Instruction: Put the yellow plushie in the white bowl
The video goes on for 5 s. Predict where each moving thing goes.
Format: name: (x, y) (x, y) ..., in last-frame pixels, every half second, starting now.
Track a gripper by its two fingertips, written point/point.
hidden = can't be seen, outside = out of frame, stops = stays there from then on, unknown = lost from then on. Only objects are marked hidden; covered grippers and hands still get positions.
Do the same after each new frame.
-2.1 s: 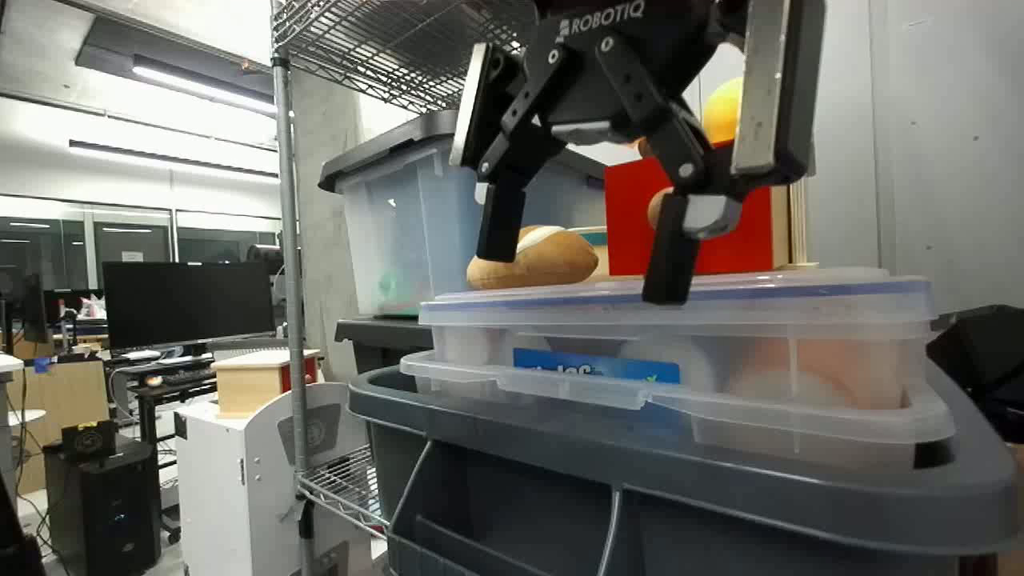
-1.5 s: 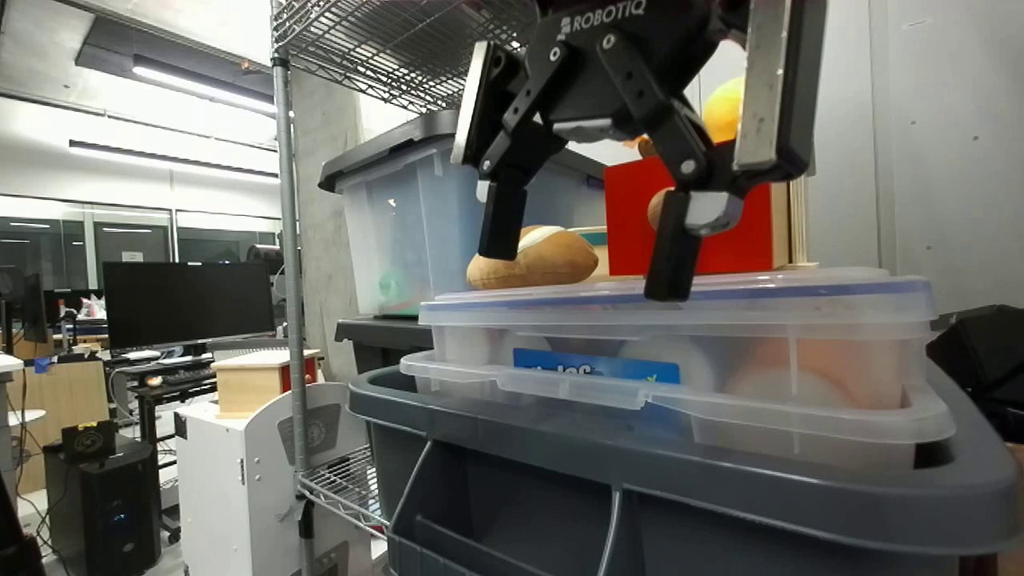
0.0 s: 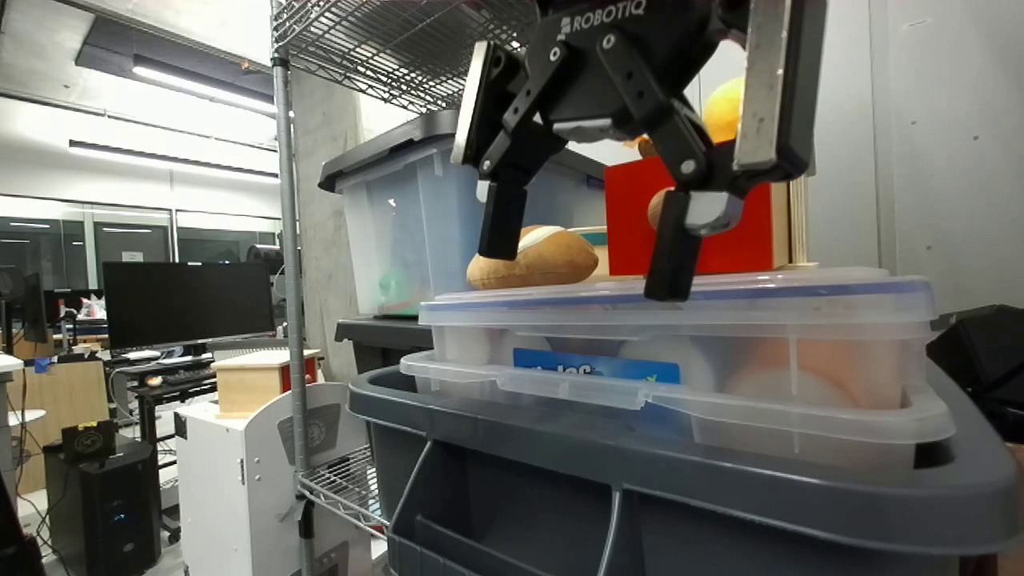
gripper: (660, 306)/(502, 266) (660, 306)/(502, 266) (659, 307)/(501, 267) (643, 318)/(490, 275) (621, 274)/(482, 250) (666, 214)/(543, 209) (688, 175)/(569, 183) (678, 125)/(567, 143) (728, 107)/(614, 132) (785, 92)/(668, 117) (819, 92)/(698, 118)

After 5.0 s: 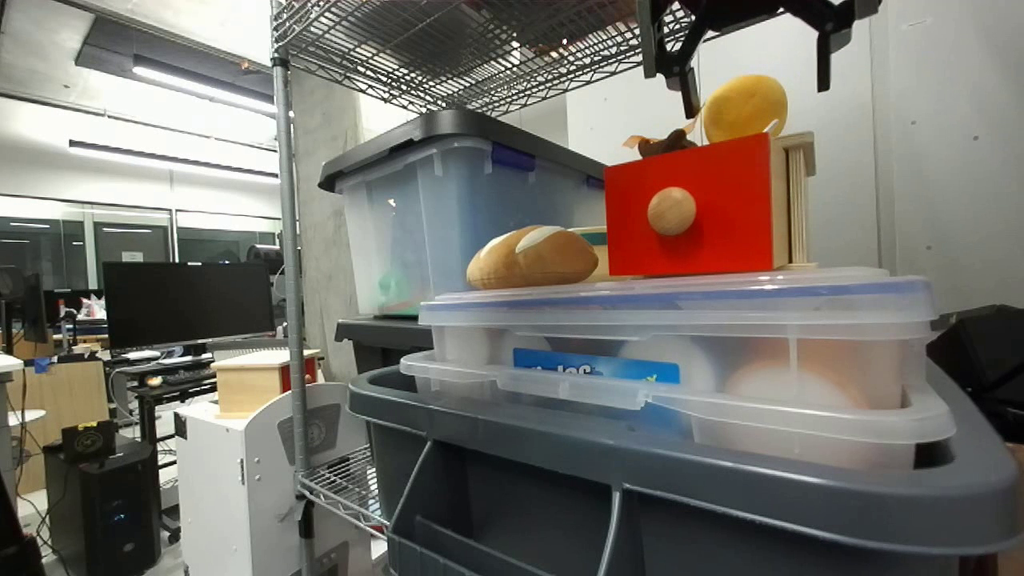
yellow plushie: (746, 112) (750, 112) (750, 112) (755, 112) (754, 109) (753, 109) (747, 104) (730, 78) (724, 69) (720, 69) (722, 80)
small brown plush toy with orange ribbon: (667, 150) (667, 150) (667, 150) (690, 146) (702, 144) (704, 144) (702, 144) (710, 141) (708, 137) (704, 136) (696, 138)
gripper: (819, 92)/(698, 118) (827, 96)/(708, 120) (826, 97)/(711, 120) (793, 136)/(727, 146) (772, 138)/(744, 142) (772, 137)/(746, 141) (765, 132)/(739, 136) (747, 102)/(720, 107) (743, 97)/(715, 102) (738, 98)/(710, 102) (744, 109)/(715, 113)

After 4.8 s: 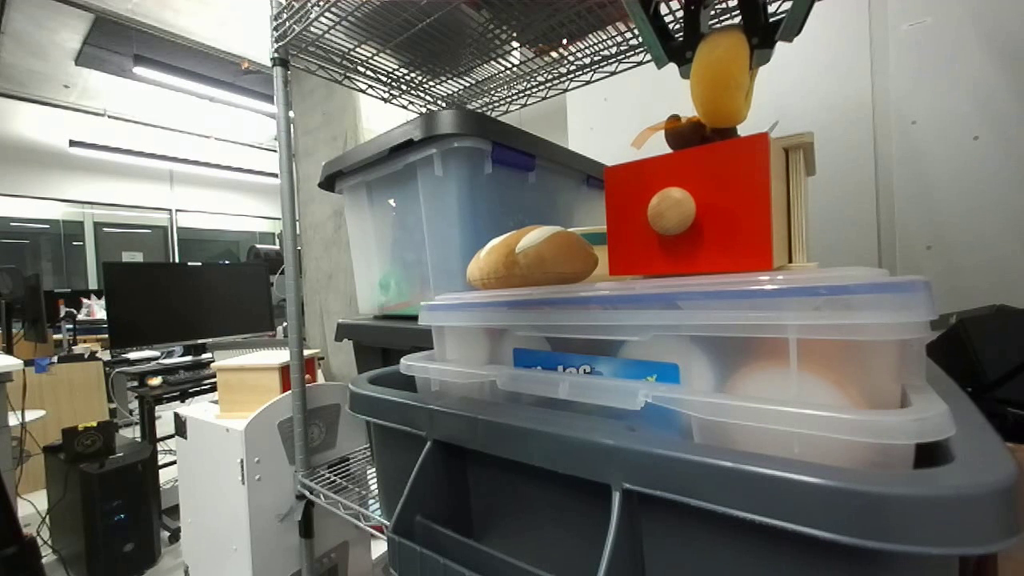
yellow plushie: (722, 78) (723, 84) (712, 93) (697, 101) (682, 109) (657, 115) (589, 115) (576, 119) (563, 122) (553, 121) (544, 118)
small brown plush toy with orange ribbon: (699, 134) (693, 144) hidden hidden hidden hidden (632, 146) (621, 146) (609, 147) (581, 153) (542, 164)
gripper: (741, 108)/(713, 112) (742, 116)/(712, 120) (732, 123)/(703, 127) (705, 141)/(677, 143) (695, 146)/(668, 148) (680, 148)/(654, 150) (605, 141)/(583, 142) (579, 146)/(558, 147) (579, 147)/(557, 147) (557, 142)/(537, 143) (540, 132)/(521, 133)

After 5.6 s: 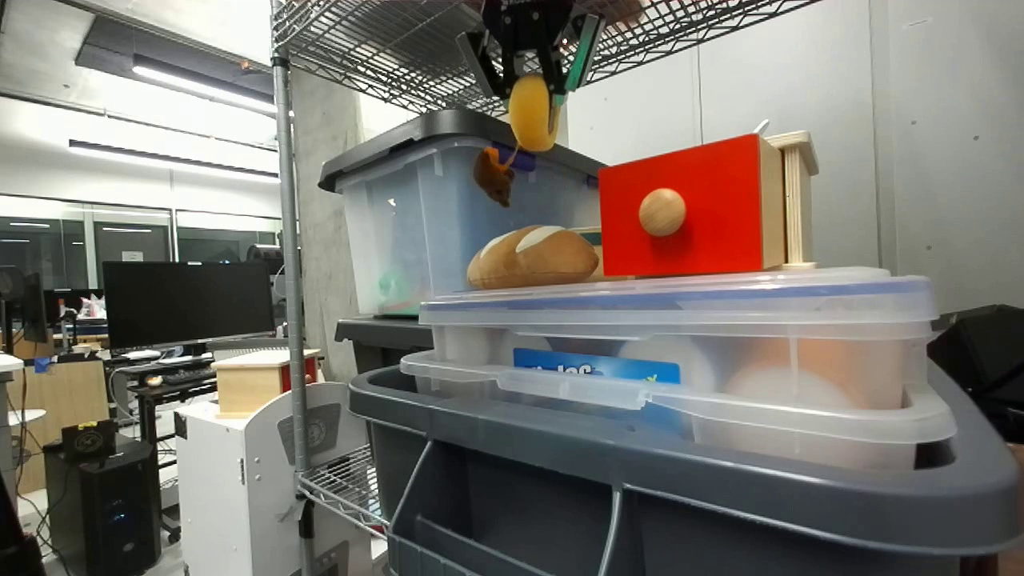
yellow plushie: (533, 114) (537, 110) (540, 104) (545, 100) (556, 114) (564, 127) (566, 139) (569, 152) (577, 161) (582, 158) hidden
small brown plush toy with orange ribbon: (494, 176) (508, 179) (518, 178) (525, 173) (542, 184) (556, 193) (564, 202) (570, 212) (569, 223) (565, 224) hidden
gripper: (548, 136)/(529, 137) (554, 131)/(535, 132) (555, 128)/(536, 129) (559, 120)/(540, 121) (565, 121)/(547, 122) (583, 152)/(565, 153) (582, 156)/(565, 157) (582, 170)/(565, 171) (588, 181)/(570, 181) (617, 166)/(563, 168) (641, 158)/(570, 162)

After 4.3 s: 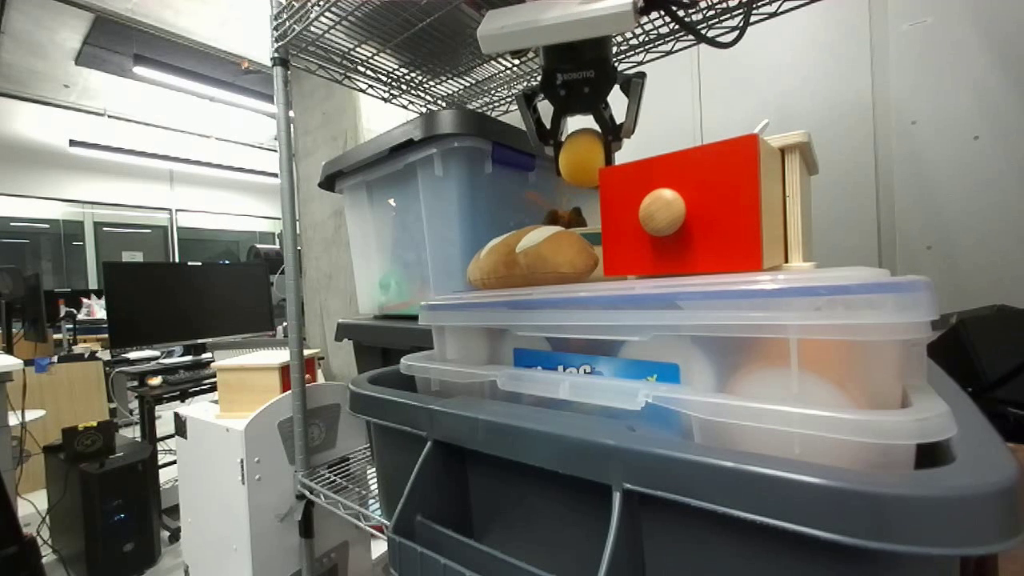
gripper: (607, 174)/(564, 175) (637, 157)/(566, 161) (646, 155)/(574, 159) (649, 137)/(573, 141) (643, 133)/(565, 136) (652, 120)/(566, 125) (628, 113)/(534, 119) (593, 94)/(484, 111) (566, 98)/(433, 121) (532, 158)/(393, 176) (484, 236)/(369, 238)

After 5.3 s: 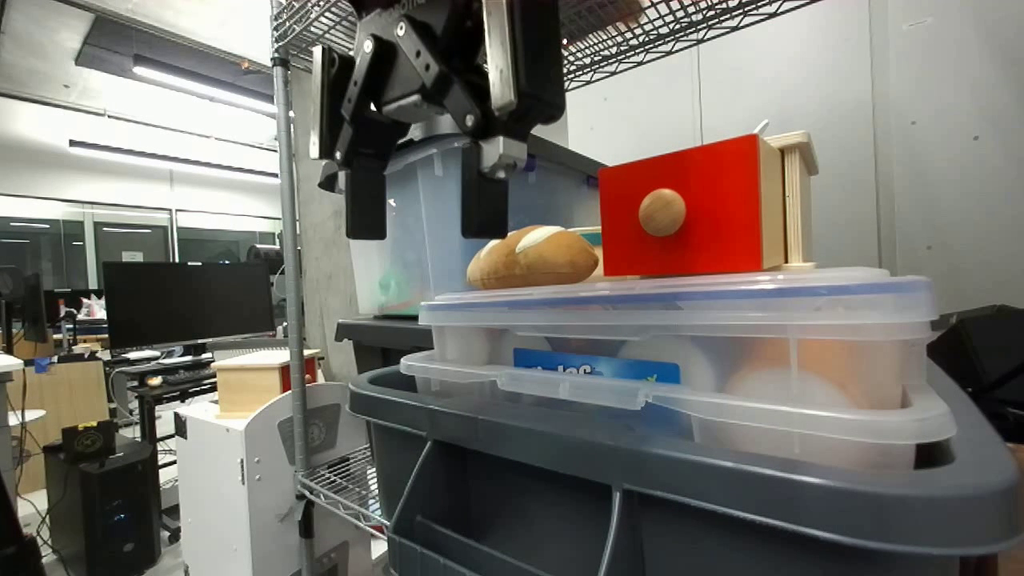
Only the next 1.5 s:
gripper: (481, 242)/(370, 243) (471, 205)/(363, 215) (412, 163)/(319, 184) (364, 176)/(283, 190)

